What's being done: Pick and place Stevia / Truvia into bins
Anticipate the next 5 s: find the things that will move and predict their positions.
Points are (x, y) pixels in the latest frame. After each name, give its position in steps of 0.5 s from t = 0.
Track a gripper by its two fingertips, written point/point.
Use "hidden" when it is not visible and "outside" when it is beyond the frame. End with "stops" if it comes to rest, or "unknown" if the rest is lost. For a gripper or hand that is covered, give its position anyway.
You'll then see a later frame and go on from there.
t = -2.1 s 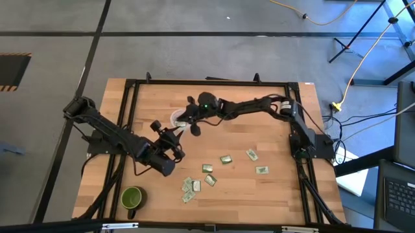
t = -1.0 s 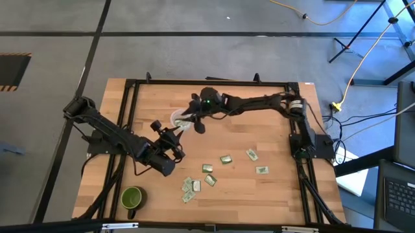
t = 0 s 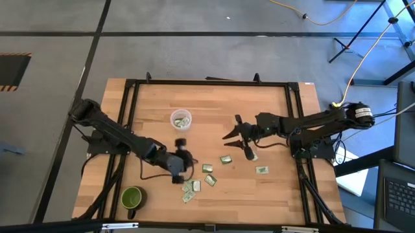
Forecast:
green and white sweetener packet: (188, 183) (188, 183) (188, 183) (189, 183) (189, 181) (188, 165) hidden hidden hidden hidden hidden
green and white sweetener packet: (186, 188) (186, 188) (186, 188) (187, 186) (182, 183) (181, 168) hidden hidden hidden hidden hidden
robot's left gripper: (194, 160)/(194, 164) (190, 174)/(189, 178) (190, 177)/(189, 180) (190, 178)/(189, 181) (186, 177)/(186, 177) (184, 158)/(184, 158) (179, 151)/(179, 151) (176, 153)/(176, 154) (177, 149)/(177, 151) (183, 155)/(183, 158) (182, 155)/(182, 158)

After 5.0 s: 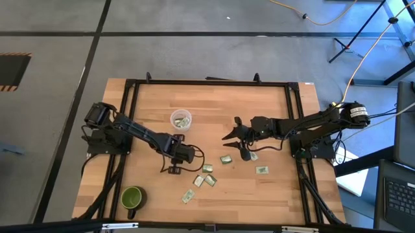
robot's left gripper: (182, 155)/(182, 158) (181, 157)/(181, 157) (183, 143)/(183, 143) (185, 120)/(185, 121) (186, 120)/(186, 122) (175, 135)/(175, 137) (172, 150)/(172, 152) (170, 150)/(170, 152) (168, 152)/(168, 154) stops

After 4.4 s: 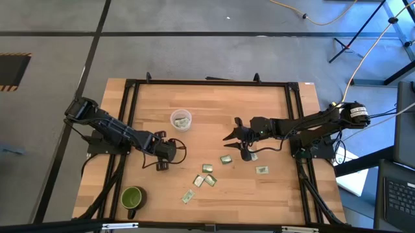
robot's left gripper: (168, 153)/(168, 153) (168, 153)/(168, 154) (168, 153)/(168, 155) (168, 155)/(168, 155) (182, 142)/(182, 142) (182, 117)/(182, 117) (181, 117)/(182, 118) (186, 119)/(187, 121) (188, 129)/(189, 131) stops
robot's right gripper: (224, 146)/(223, 141) (224, 146)/(223, 141) (224, 146)/(223, 141) (224, 146)/(223, 141) (224, 146)/(223, 141) (224, 146)/(223, 141) (224, 146)/(223, 141) (226, 148)/(225, 143) (229, 158)/(228, 153) (225, 162)/(224, 159) (224, 161)/(224, 160)

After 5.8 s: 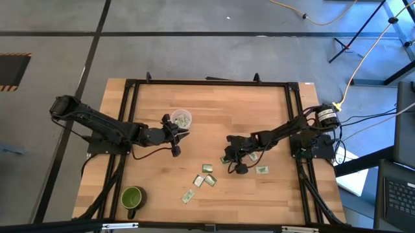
green and white sweetener packet: (226, 159) (224, 159) (209, 155) (208, 154) (207, 153) (205, 153) (205, 153) (204, 152) (204, 151) (199, 143) (188, 124)
robot's left gripper: (188, 131)/(189, 133) (188, 131)/(189, 133) (198, 143)/(198, 147) (203, 147)/(202, 152) (201, 151)/(200, 155) (202, 152)/(201, 155) (202, 154)/(201, 155) (201, 153)/(201, 154) (201, 153)/(201, 153) (197, 138)/(197, 138) (188, 124)/(188, 124)
robot's right gripper: (225, 161)/(225, 160) (222, 160)/(222, 160) (208, 156)/(208, 156) (205, 155)/(205, 155) (204, 153)/(204, 153) (204, 153)/(204, 153) (203, 153)/(203, 152) (203, 152)/(203, 152) (203, 153)/(203, 152) (206, 155)/(205, 150) (208, 159)/(207, 153)

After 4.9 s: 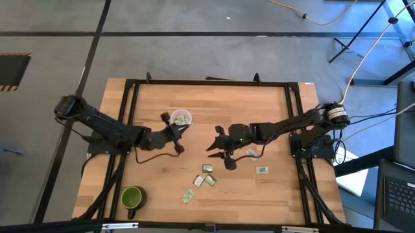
green and white sweetener packet: (189, 125) (184, 122) stops
robot's left gripper: (189, 125)/(189, 126) (184, 120)/(184, 120) (181, 120)/(182, 121) (185, 122)/(186, 125) (191, 131)/(192, 135) (190, 131)/(191, 135) (190, 132)/(191, 135) (193, 133)/(193, 136) (197, 153)/(195, 156) (200, 154)/(198, 159) (199, 159)/(198, 163)
robot's right gripper: (208, 157)/(207, 151) (209, 163)/(207, 158) (209, 165)/(207, 159) (211, 168)/(209, 163) (211, 168)/(209, 163) (212, 167)/(211, 164) (213, 165)/(213, 165) (213, 164)/(213, 164) (209, 163)/(209, 163) (206, 163)/(206, 163) (204, 162)/(204, 162)

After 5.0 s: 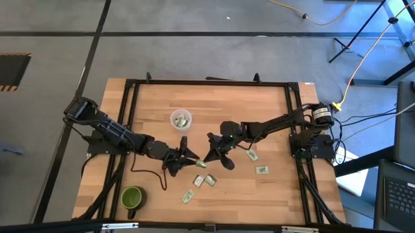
green and white sweetener packet: (201, 164) (200, 162) (200, 161) (196, 144) (181, 121) stops
robot's left gripper: (199, 159)/(198, 163) (198, 163)/(198, 164) (199, 161)/(199, 161) (195, 143)/(195, 143) (181, 123)/(181, 123) (181, 120)/(181, 122) (187, 123)/(187, 125) (193, 153)/(193, 154) stops
robot's right gripper: (204, 162)/(204, 162) (204, 161)/(204, 161) (204, 161)/(204, 161) (205, 155)/(204, 148) (206, 158)/(204, 152) (207, 163)/(205, 156) (210, 172)/(207, 165) (207, 177)/(205, 173) (210, 178)/(208, 175) (211, 177)/(209, 173) (211, 174)/(210, 172)

